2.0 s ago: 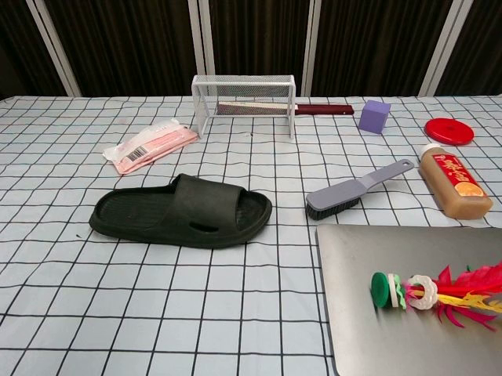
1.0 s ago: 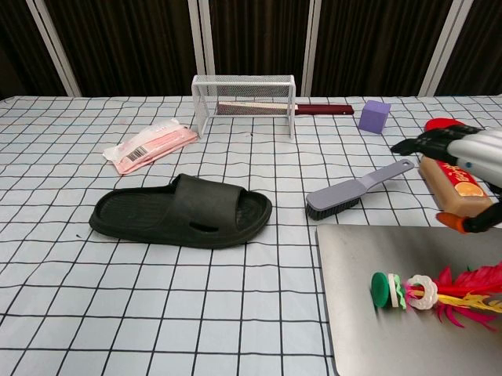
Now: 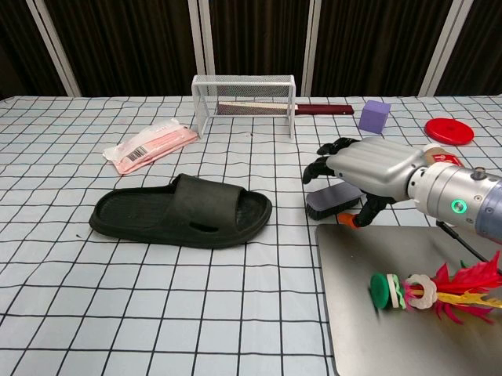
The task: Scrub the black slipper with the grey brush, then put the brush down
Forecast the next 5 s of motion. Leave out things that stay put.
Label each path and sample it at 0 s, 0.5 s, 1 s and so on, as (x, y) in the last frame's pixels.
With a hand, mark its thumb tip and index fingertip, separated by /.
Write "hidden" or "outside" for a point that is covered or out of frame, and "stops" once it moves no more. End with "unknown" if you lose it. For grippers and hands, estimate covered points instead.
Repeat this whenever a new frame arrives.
grey brush: (355, 190) (355, 190) (357, 190) (360, 189) (362, 182) (369, 164) (370, 153) (346, 147) (315, 145) (268, 166) (239, 181)
colourful feather shuttlecock: (440, 291) (440, 291) (440, 291) (440, 291) (439, 288) (438, 284) (436, 277) (431, 273) stops
left robot hand: outside outside outside outside outside outside (8, 219)/(66, 162) (86, 233)/(141, 193) (86, 247)/(138, 213) (89, 253)/(140, 220) (93, 254)/(143, 220)
right robot hand: (338, 217)/(305, 182) (337, 215)/(310, 189) (340, 212)/(319, 193) (343, 212)/(326, 194) (343, 204)/(326, 185) (349, 186)/(333, 165) (349, 173)/(333, 151) (324, 164)/(308, 139) (292, 162)/(278, 136) (247, 183)/(235, 156) (218, 202)/(206, 175)

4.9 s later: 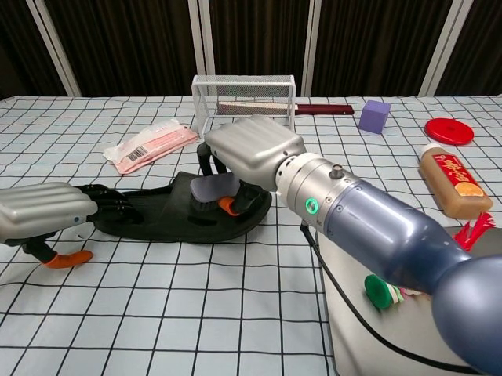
grey brush: (239, 182) (236, 178) (247, 178) (251, 182) (239, 196) (246, 192) (260, 188) (275, 180) (285, 166) (315, 154) (367, 157)
black slipper: (184, 210) (184, 209) (187, 210) (187, 210) (185, 210) (186, 212) (189, 210) (193, 208) (196, 212) (191, 220) (190, 222)
left robot hand: (92, 255)/(142, 220) (97, 254)/(147, 219) (102, 252)/(150, 220) (105, 253)/(152, 220) (104, 254)/(152, 221) (103, 256)/(151, 224) (106, 255)/(155, 222) (109, 255)/(158, 221) (104, 263)/(157, 226) (56, 292)/(131, 220) (9, 229)/(60, 153)
right robot hand: (220, 202)/(208, 175) (213, 201)/(198, 175) (222, 199)/(208, 174) (223, 201)/(210, 176) (205, 214)/(191, 186) (209, 211)/(196, 185) (224, 206)/(213, 183) (242, 198)/(230, 175) (253, 183)/(240, 159) (280, 166)/(266, 143) (327, 166)/(314, 142)

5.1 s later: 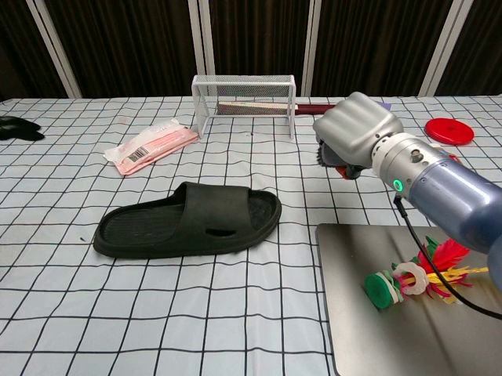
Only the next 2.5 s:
grey brush: (378, 158) (399, 182) (397, 192) (390, 175) (378, 173) (378, 173)
colourful feather shuttlecock: (431, 273) (433, 277) (437, 282) (429, 273) stops
right robot hand: (337, 167)/(325, 143) (365, 197)/(348, 172) (366, 209)/(344, 183) (364, 197)/(325, 158) (369, 202)/(324, 153) outside

